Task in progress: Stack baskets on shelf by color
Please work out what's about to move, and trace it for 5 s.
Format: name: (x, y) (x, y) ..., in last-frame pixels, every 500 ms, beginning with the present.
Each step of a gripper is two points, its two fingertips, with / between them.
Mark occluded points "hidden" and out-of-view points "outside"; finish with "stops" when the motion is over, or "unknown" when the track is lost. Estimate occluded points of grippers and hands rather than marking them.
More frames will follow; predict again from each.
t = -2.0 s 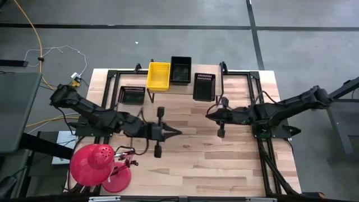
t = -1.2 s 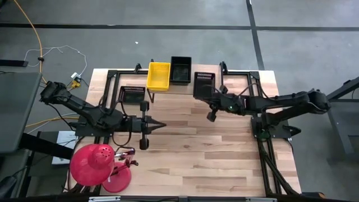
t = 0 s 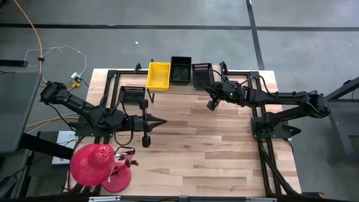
black perforated basket: (132, 95) (132, 95) (132, 95) (132, 95) (132, 95) (132, 95) (132, 95) (130, 97) (130, 110) (140, 131) (160, 132)
robot's left gripper: (167, 121)/(167, 121) (167, 121)/(167, 121) (164, 119)/(164, 119) (157, 113)/(157, 113) (151, 104)/(151, 105) (141, 100)/(145, 107) (140, 99)/(144, 105) (138, 98)/(142, 103) (142, 107)/(142, 107) (147, 139)/(147, 139) (163, 148)/(163, 148)
robot's right gripper: (203, 89)/(203, 89) (203, 89)/(203, 89) (202, 92)/(202, 92) (207, 98)/(207, 98) (212, 101)/(212, 101) (212, 101)/(212, 101) (211, 100)/(211, 100) (211, 100)/(211, 100) (211, 100)/(211, 100) (210, 105)/(210, 105) (204, 121)/(204, 121)

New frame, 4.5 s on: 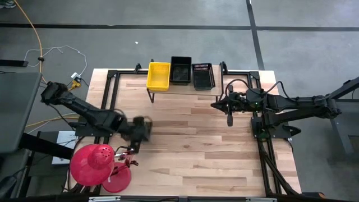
black perforated basket: (140, 131) (160, 132) (179, 134) (183, 135) (185, 135) (186, 135) (188, 135) (192, 136) (197, 126) (200, 103) (202, 80)
robot's left gripper: (147, 139)/(147, 139) (163, 148)/(163, 148) (182, 148)/(182, 148) (186, 150)/(186, 150) (187, 150)/(187, 150) (187, 150)/(187, 150) (194, 145)/(192, 148) (195, 140)/(191, 145) (177, 129)/(176, 136) (165, 135)/(165, 142) (165, 135)/(165, 142)
robot's right gripper: (210, 105)/(210, 105) (204, 121)/(204, 121) (199, 126)/(199, 126) (196, 128)/(196, 128) (192, 132)/(194, 127) (191, 132)/(193, 127) (192, 128)/(192, 128) (194, 128)/(194, 128) (203, 124)/(203, 124) (221, 81)/(221, 81) (212, 65)/(212, 65)

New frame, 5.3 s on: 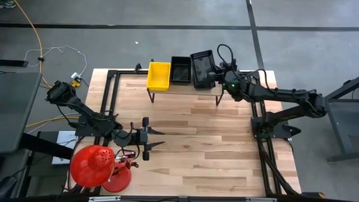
black perforated basket: (204, 67) (205, 71) (205, 74) (205, 76) (205, 76) (205, 76) (204, 75) stops
robot's left gripper: (165, 135)/(165, 142) (165, 135)/(165, 142) (165, 135)/(165, 142) (165, 135)/(165, 142) (164, 135)/(165, 141) (164, 134)/(165, 141) (164, 134)/(165, 141) (164, 134)/(165, 141) (152, 122)/(152, 128) (143, 119)/(143, 119) (143, 117)/(143, 117)
robot's right gripper: (213, 65)/(213, 65) (212, 69)/(212, 69) (212, 69)/(214, 70) (214, 62)/(220, 61) (202, 93)/(202, 92) (200, 92)/(200, 92) (197, 89)/(197, 89) (196, 90)/(196, 90) (197, 103)/(197, 103) (197, 105)/(197, 105) (207, 104)/(207, 104)

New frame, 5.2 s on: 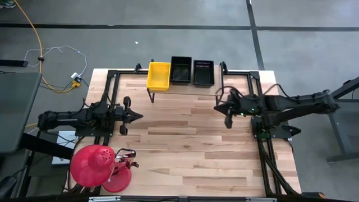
robot's right gripper: (213, 108)/(213, 108) (227, 107)/(227, 107) (225, 112)/(225, 112) stops

